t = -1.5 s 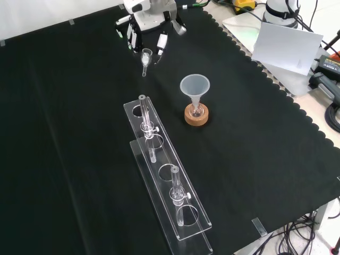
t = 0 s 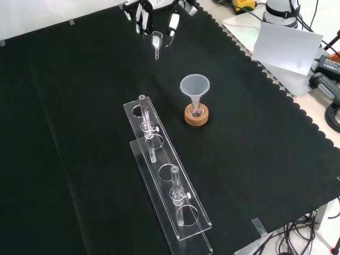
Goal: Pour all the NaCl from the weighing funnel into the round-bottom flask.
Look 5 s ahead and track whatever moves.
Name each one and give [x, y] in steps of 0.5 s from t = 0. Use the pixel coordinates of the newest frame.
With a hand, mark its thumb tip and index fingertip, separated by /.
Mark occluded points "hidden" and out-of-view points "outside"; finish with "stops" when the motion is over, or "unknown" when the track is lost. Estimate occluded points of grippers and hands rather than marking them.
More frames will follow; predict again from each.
glass weighing funnel: [157, 43] [166, 44] [175, 45] [182, 47] [187, 53] [189, 59] [187, 62] stops
five-fingered robot hand: [167, 45]/[149, 37] [175, 46]/[158, 39] [184, 46]/[167, 40] [190, 49]/[173, 43] [196, 53]/[178, 49] [198, 58]/[181, 55] [195, 61]/[178, 59] [193, 60]/[176, 58] stops

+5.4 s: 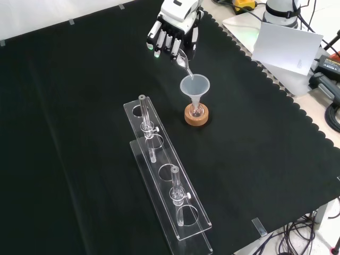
five-fingered robot hand: [190, 58]/[174, 60] [189, 59]/[173, 61] [190, 61]/[175, 64] [191, 61]/[176, 64] [189, 61]/[175, 64] [188, 60]/[174, 65] [187, 60]/[173, 65] [186, 60]/[173, 65] [186, 59]/[175, 65] [186, 59]/[177, 65] [186, 58]/[180, 65]

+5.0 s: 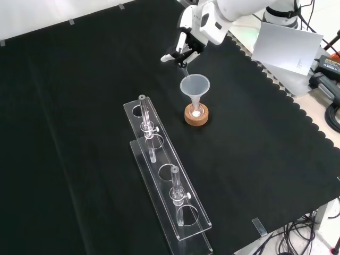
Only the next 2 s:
glass weighing funnel: [184, 64] [190, 67] [190, 64] [184, 58] [180, 53]
five-fingered robot hand: [186, 58]/[180, 65] [189, 60]/[189, 70] [189, 57]/[189, 66] [187, 52]/[180, 57] [186, 47]/[173, 49]

